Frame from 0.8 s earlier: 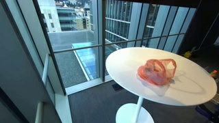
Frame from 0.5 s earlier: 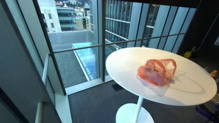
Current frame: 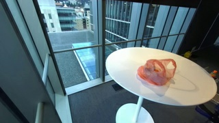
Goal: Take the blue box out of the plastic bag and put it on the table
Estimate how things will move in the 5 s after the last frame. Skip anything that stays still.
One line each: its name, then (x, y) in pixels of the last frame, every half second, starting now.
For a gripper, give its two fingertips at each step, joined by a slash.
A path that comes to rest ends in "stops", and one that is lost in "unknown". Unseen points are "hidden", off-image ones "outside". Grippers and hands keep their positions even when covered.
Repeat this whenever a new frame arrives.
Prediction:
small blue box: (153, 73) (153, 73) (153, 73) (153, 73) (153, 73) (153, 73) (153, 73) (153, 73) (153, 73) (154, 73) (159, 69)
gripper: outside (211, 39)/(202, 43) (195, 47)/(185, 50) (194, 49)/(184, 52) (187, 54)/(177, 58) (178, 62)/(170, 66) (171, 68)/(162, 72) (165, 73)/(156, 77) (162, 76)/(155, 79) (159, 77)/(156, 78) (161, 71)/(157, 72)

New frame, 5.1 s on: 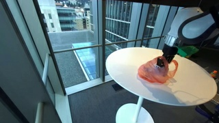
small blue box: (160, 68) (168, 65) (175, 68) (180, 66) (184, 61) (187, 60) (189, 65) (190, 69) (189, 71) stops
gripper: (163, 69)/(159, 70) (170, 64)/(166, 66) (176, 66)/(173, 68) (181, 66)/(177, 68) (185, 59)/(181, 61) (192, 58)/(188, 59) (194, 63)/(188, 63) (193, 69)/(188, 69) (193, 71)/(186, 71) (194, 67)/(183, 67) (193, 62)/(183, 63)

